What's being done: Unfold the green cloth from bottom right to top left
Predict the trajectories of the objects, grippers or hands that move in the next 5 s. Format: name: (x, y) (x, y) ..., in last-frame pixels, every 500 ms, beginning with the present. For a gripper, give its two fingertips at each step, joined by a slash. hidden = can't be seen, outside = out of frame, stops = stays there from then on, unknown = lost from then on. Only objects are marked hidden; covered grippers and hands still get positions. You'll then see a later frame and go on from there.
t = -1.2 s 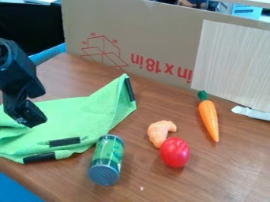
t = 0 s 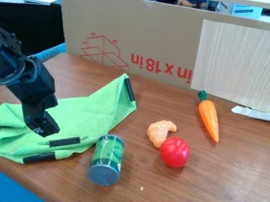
green cloth: (65, 123) (65, 123) (65, 123) (65, 123) (65, 123) (65, 123) (65, 123) (65, 123) (65, 122) (65, 121) (65, 118)
black robot gripper: (44, 137)/(58, 131) (48, 145)/(62, 140) (52, 154)/(65, 148) (57, 162)/(68, 157) (58, 160)/(69, 155) (59, 155)/(70, 150) (60, 150)/(69, 144) (61, 146)/(68, 139) (62, 139)/(68, 133) (67, 119)/(72, 113) (78, 86)/(81, 81)

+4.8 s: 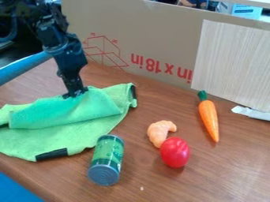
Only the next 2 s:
green cloth: (65, 119) (64, 115) (63, 111) (63, 109) (61, 106)
black robot gripper: (76, 97)/(80, 91) (71, 79)/(74, 74) (59, 67)/(62, 63) (55, 60)/(57, 55) (59, 59)/(61, 54)

